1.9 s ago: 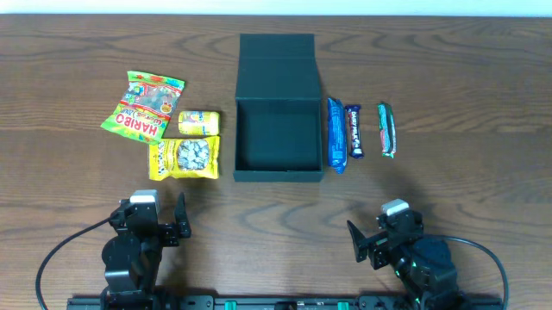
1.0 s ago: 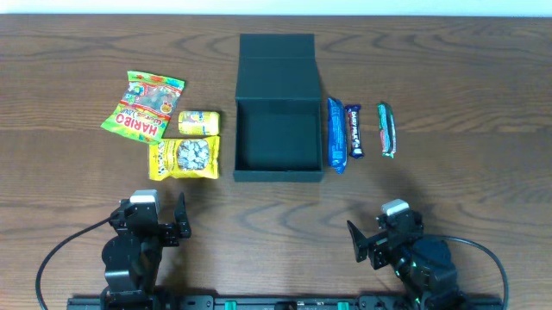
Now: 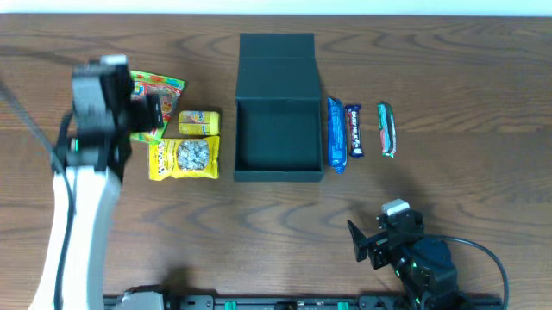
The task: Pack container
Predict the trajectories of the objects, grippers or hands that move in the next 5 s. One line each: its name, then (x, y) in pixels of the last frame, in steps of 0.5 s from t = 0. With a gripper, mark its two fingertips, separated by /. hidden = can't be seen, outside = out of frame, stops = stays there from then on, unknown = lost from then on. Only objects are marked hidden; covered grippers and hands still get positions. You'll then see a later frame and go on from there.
green Haribo candy bag: (145, 108) (145, 108) (147, 108) (148, 106) (142, 72) (172, 73) (229, 110) (272, 141) (271, 142) (270, 144) (268, 145)
left gripper: (157, 123)/(152, 93) (147, 108)/(144, 80) (162, 121)/(160, 95) (156, 114)/(155, 96) (148, 84)/(147, 70) (179, 82)/(176, 71) (235, 111)/(231, 102) (283, 133)/(272, 127) (284, 130)/(263, 122) (279, 145)/(262, 140) (275, 139)/(258, 133)

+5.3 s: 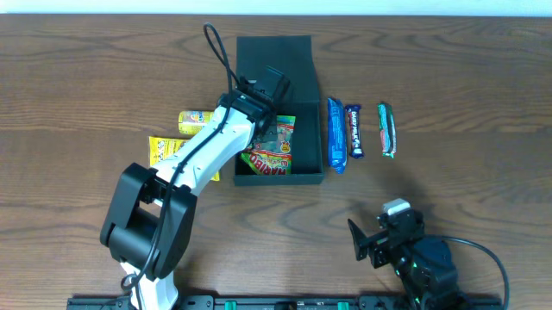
blue cookie pack: (336, 134) (336, 134) (336, 134) (336, 134) (336, 134) (336, 121) (331, 111) (307, 127) (303, 141) stops
left gripper: (273, 136)/(255, 129) (249, 116)/(226, 114) (226, 97)/(196, 98) (206, 97)/(174, 102) (204, 97)/(172, 102) (204, 97)/(172, 102) (204, 97)/(172, 102) (204, 97)/(172, 102) (201, 110)/(165, 116) (206, 139)/(166, 146) (202, 149)/(171, 155)
right gripper: (348, 220)/(380, 214) (339, 175)/(366, 167) (330, 130)/(351, 120) (325, 121)/(347, 119) (327, 129)/(345, 128) (328, 121)/(345, 119) (323, 113)/(340, 111) (299, 126)/(317, 123) (304, 111)/(332, 111) (327, 92)/(361, 95) (340, 89)/(375, 93)

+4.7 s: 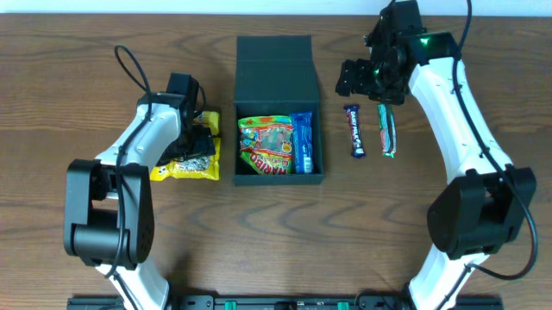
yellow candy bag: (185, 159) (180, 153) (226, 129) (261, 118) (264, 122) (267, 127) stops
yellow Mentos bottle: (199, 123) (199, 123) (199, 123) (199, 123) (199, 123) (199, 123) (199, 123) (199, 123) (199, 123) (197, 127) (188, 127)
left gripper: (210, 152)/(169, 160) (196, 147)/(172, 151) (235, 129)/(220, 127) (245, 106)/(226, 108) (210, 84)/(182, 98) (176, 63)/(138, 88) (182, 75)/(137, 107) (198, 95)/(147, 133) (212, 103)/(193, 143) (209, 112)/(197, 141) (203, 115)/(184, 141)
right gripper: (338, 90)/(373, 93) (341, 89)/(376, 93) (367, 86)/(402, 92) (361, 90)/(392, 96) (324, 100)/(349, 105) (288, 110)/(306, 113) (285, 100)/(303, 103) (292, 86)/(310, 90) (343, 81)/(381, 84) (351, 102)/(383, 105) (342, 120)/(366, 119)

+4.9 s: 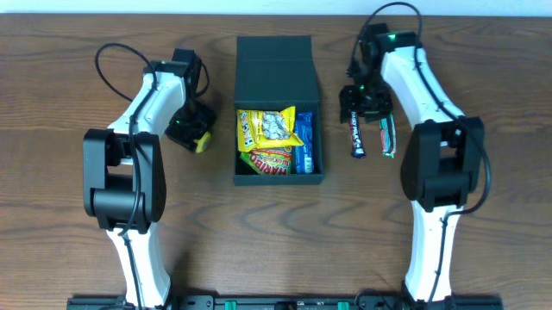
yellow Mentos bottle: (191, 133) (176, 100) (220, 118) hidden (279, 155) (279, 160) stops
dark blue Dairy Milk bar: (354, 131) (354, 133) (357, 126) (368, 103) (389, 66) (390, 62) (352, 86) (305, 115) (314, 144) (312, 145) (309, 143)
left gripper: (205, 121)/(188, 147) (194, 92)/(169, 117) (237, 108)/(212, 132) (277, 123)/(258, 146) (285, 139)/(276, 163) (272, 108)/(245, 147) (223, 77)/(187, 127) (166, 48)/(126, 108) (166, 46)/(126, 106) (166, 46)/(126, 106) (170, 56)/(119, 108)
right gripper: (342, 119)/(369, 119) (342, 126)/(354, 121) (348, 117)/(359, 114) (360, 94)/(371, 92) (383, 58)/(395, 57) (385, 54)/(396, 53) (345, 77)/(356, 76) (297, 105)/(308, 103) (306, 130)/(317, 128) (288, 132)/(324, 133) (343, 100)/(379, 103)

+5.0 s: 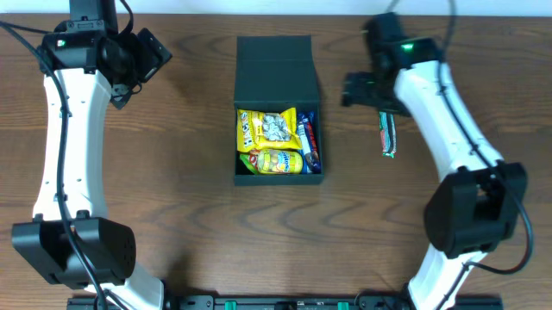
green and red snack bar: (387, 130) (387, 130) (386, 131) (378, 106) (321, 98) (282, 108) stops
left gripper: (170, 56)/(119, 108) (192, 65)/(134, 100) (192, 65)/(134, 100) (192, 66)/(134, 97) (171, 65)/(115, 90) (153, 62)/(98, 86) stops
right gripper: (343, 100)/(379, 103) (373, 122)/(403, 126) (377, 130)/(395, 131) (371, 109)/(385, 107) (322, 102)/(330, 94) (287, 103)/(291, 87) (282, 96)/(289, 84) (281, 102)/(289, 96) (290, 103)/(297, 98) (299, 105)/(306, 100) (301, 118)/(307, 113)

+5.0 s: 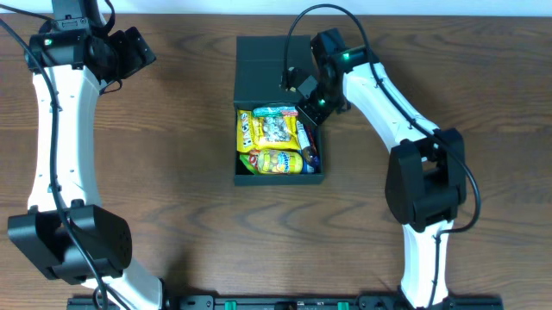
dark green box with hinged lid: (278, 112) (278, 112) (278, 112) (278, 112) (278, 110) (278, 112) (278, 125) (278, 138) (279, 143) stops
left gripper: (154, 59)/(98, 89) (187, 79)/(153, 99) (217, 90)/(197, 102) (233, 87)/(217, 97) (236, 85)/(221, 94) (234, 77)/(219, 87) (229, 68)/(215, 77) (223, 58)/(210, 67) (215, 105)/(201, 112) (206, 189)/(189, 193) (212, 228)/(197, 231)
right gripper: (301, 118)/(307, 113) (326, 101)/(331, 95) (334, 93)/(337, 87) (320, 93)/(322, 89) (319, 88)/(320, 82) (325, 84)/(326, 76) (336, 73)/(338, 67) (347, 63)/(349, 57) (355, 112)/(363, 106) (363, 201)/(380, 194) (355, 254)/(384, 234)

